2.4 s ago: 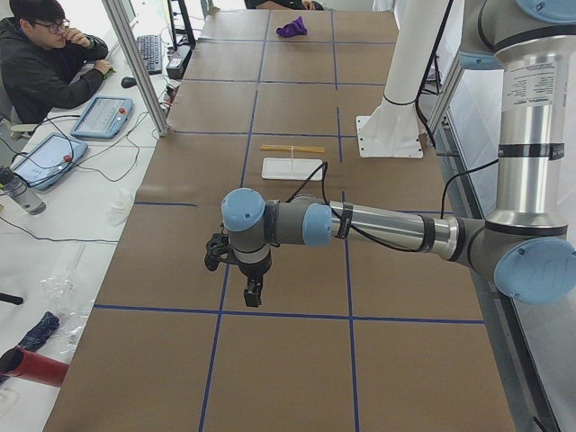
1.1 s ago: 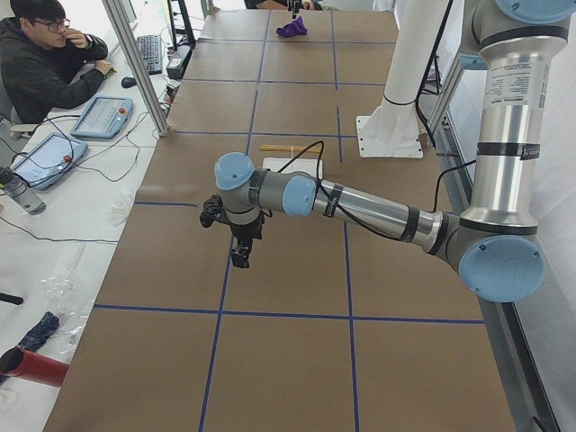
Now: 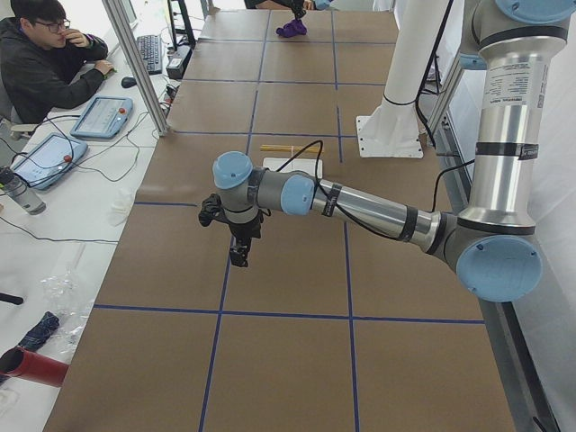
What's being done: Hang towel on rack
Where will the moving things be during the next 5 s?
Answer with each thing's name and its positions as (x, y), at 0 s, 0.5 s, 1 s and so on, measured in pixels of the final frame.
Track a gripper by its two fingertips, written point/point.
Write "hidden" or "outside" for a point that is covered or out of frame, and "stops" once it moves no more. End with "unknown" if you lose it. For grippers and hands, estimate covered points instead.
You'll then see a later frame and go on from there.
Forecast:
purple towel: (292, 28) (277, 34) (263, 40) (263, 62) (263, 83) (265, 102) (274, 109) (282, 114) stops
left gripper: (238, 266)/(241, 261) (218, 246)/(222, 241) (198, 225)/(204, 220) (220, 180)/(225, 175) (241, 134)/(246, 130) (260, 97)/(266, 94) (271, 97)/(277, 94) (281, 97)/(286, 94) (284, 97)/(288, 94) stops
right gripper: (297, 22)/(299, 20) (282, 23)/(284, 21) (267, 24)/(269, 22) (268, 44)/(270, 43) (269, 65)/(271, 64) (271, 83)/(274, 82) (281, 89)/(284, 88) (289, 93)/(292, 92) (291, 92)/(293, 91) stops

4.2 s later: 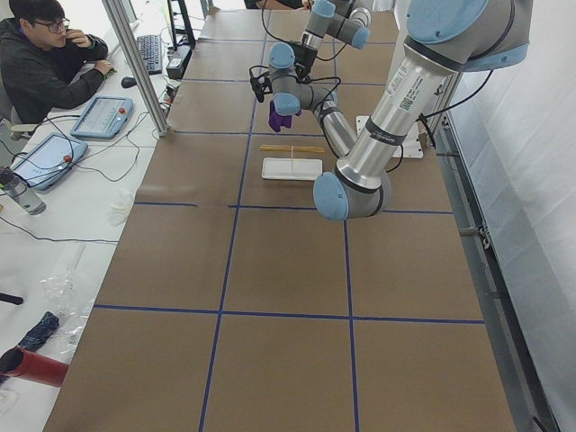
purple towel: (284, 114) (284, 114) (284, 117) (284, 122) (283, 128) (280, 137) (277, 146) (278, 147) (278, 147) (278, 147) hidden
left gripper: (285, 97)/(289, 95) (287, 97)/(289, 95) (286, 100)/(288, 99) (285, 106)/(286, 104) (282, 117)/(284, 115) (276, 140)/(278, 138) (271, 161)/(273, 159) (269, 164)/(273, 161) (267, 167)/(271, 163) (265, 171)/(268, 166) (261, 177)/(264, 172)
right gripper: (292, 91)/(294, 90) (291, 90)/(296, 89) (288, 84)/(293, 83) (283, 75)/(289, 73) (279, 67)/(284, 65) (275, 65)/(280, 60) (272, 62)/(276, 56) (272, 62)/(276, 56) (272, 62)/(276, 56) (271, 60)/(276, 53) (268, 48)/(272, 42)

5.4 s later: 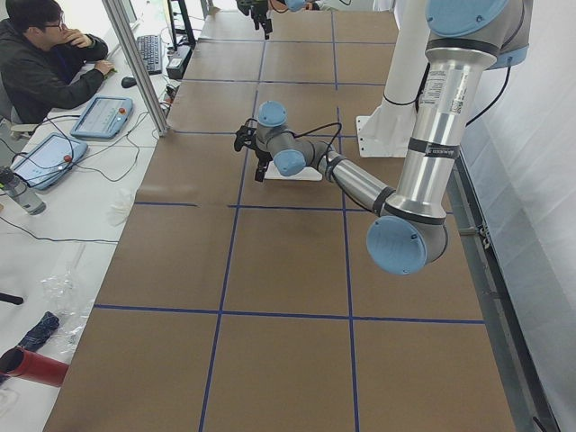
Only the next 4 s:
left gripper: (258, 182)/(261, 177) (247, 224)/(250, 219) (236, 266)/(239, 260) (235, 294)/(237, 288) (241, 302)/(243, 295) (239, 300)/(241, 293) (238, 299)/(240, 291) (236, 295)/(238, 287) (234, 291)/(236, 283)

